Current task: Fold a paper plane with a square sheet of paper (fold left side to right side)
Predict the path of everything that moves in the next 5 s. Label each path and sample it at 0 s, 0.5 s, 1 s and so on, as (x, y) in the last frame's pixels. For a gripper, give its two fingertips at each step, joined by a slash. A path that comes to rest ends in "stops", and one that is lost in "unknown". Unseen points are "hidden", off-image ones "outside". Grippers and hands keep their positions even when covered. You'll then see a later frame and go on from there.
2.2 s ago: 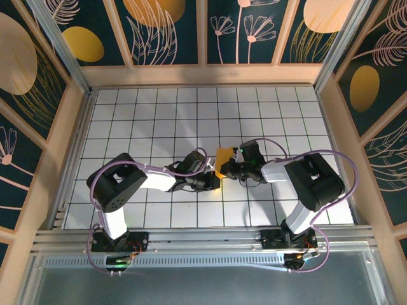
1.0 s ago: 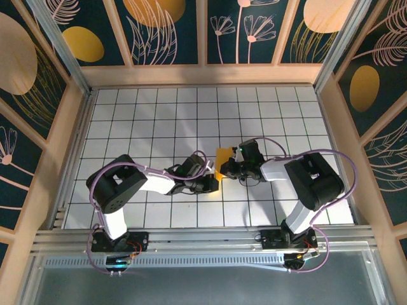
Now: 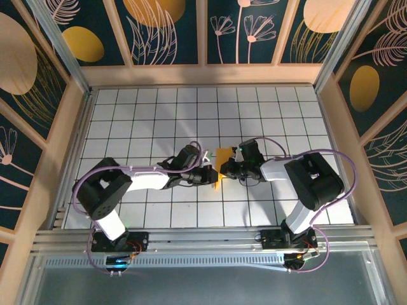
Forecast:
robot's left gripper: (219, 179)/(219, 179) (219, 185)/(219, 185) (218, 185)/(218, 185) (218, 184)/(219, 184) (225, 176)/(225, 176) (222, 179)/(222, 179) (220, 182)/(220, 182) (216, 186)/(216, 186) (213, 189)/(213, 189) (208, 186)/(210, 186) (187, 159)/(197, 159)
robot's right gripper: (220, 173)/(220, 173) (220, 172)/(220, 173) (223, 165)/(223, 165) (225, 163)/(225, 163) (225, 163)/(225, 163) (225, 163)/(225, 163) (225, 162)/(225, 163) (225, 162)/(225, 163) (225, 163)/(225, 163) (226, 158)/(229, 159) (222, 149)/(237, 150)

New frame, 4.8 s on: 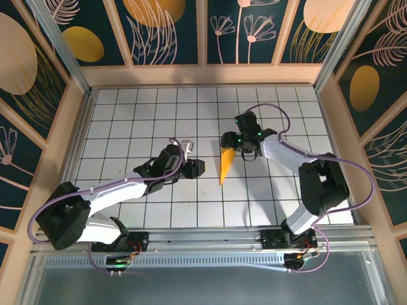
orange paper plane: (226, 161) (226, 161) (225, 159) (225, 155) (225, 149) (216, 155) (217, 160) stops
robot's left gripper: (196, 164)/(204, 165) (177, 159)/(189, 158) (175, 159)/(187, 157) (170, 157)/(185, 154) (164, 155)/(181, 150) (164, 155)/(181, 149) (164, 156)/(182, 150) stops
robot's right gripper: (224, 143)/(237, 146) (219, 160)/(233, 160) (225, 161)/(228, 161) (232, 152)/(232, 152) (232, 149)/(232, 149) (222, 156)/(222, 156) (223, 160)/(223, 160) (224, 162)/(225, 163) (226, 159)/(231, 162) (215, 154)/(225, 155) (216, 164)/(224, 165)

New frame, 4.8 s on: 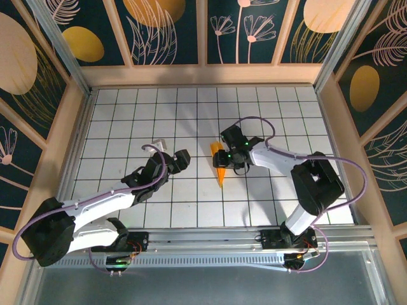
orange paper plane: (218, 162) (218, 162) (218, 162) (216, 161) (218, 151) (222, 136) (221, 138) stops
robot's left gripper: (167, 158)/(185, 152) (166, 158)/(184, 152) (166, 158)/(184, 152) (165, 159)/(183, 152) (159, 157)/(178, 151) (158, 158)/(177, 151) (158, 159)/(178, 152) (159, 160)/(179, 154) (158, 159)/(179, 153) (158, 156)/(179, 151) (138, 147)/(157, 138)
robot's right gripper: (216, 164)/(226, 165) (218, 165)/(222, 166) (218, 168)/(221, 168) (217, 169)/(218, 169) (217, 151)/(218, 151) (224, 144)/(224, 144) (223, 147)/(223, 147) (220, 147)/(226, 147) (218, 146)/(227, 147) (217, 143)/(227, 143) (232, 136)/(250, 138)

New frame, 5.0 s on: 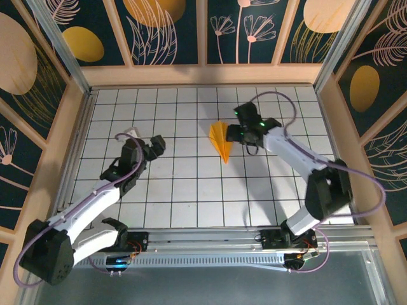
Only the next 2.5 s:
robot's left gripper: (139, 148)/(158, 139) (105, 146)/(127, 135) (101, 148)/(124, 140) (106, 143)/(129, 137) stops
robot's right gripper: (231, 136)/(249, 138) (288, 143)/(308, 155) (288, 146)/(308, 156) (280, 140)/(301, 146) (280, 135)/(302, 141) (280, 135)/(302, 141)

